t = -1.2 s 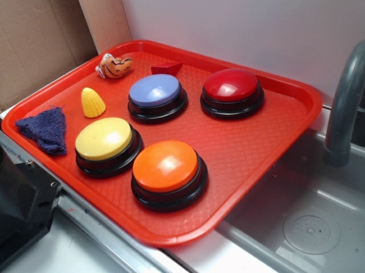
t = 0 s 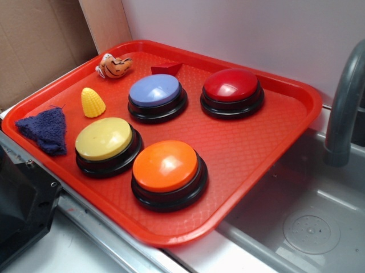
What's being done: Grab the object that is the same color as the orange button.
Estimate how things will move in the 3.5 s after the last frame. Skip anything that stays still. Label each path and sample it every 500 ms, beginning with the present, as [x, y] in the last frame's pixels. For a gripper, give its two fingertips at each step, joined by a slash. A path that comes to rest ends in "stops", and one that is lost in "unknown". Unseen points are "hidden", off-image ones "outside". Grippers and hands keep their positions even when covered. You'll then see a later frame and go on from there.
orange tiger plush toy: [114, 67] [114, 67] [114, 67] [114, 66] [115, 64] [103, 59] [96, 33] [91, 13]
robot's right gripper: outside [64, 26]/[104, 20] [95, 51]/[131, 44] [85, 66]/[122, 62] [95, 67]/[129, 62] [86, 75]/[111, 73] [93, 64]/[113, 64] [80, 12]/[101, 16]

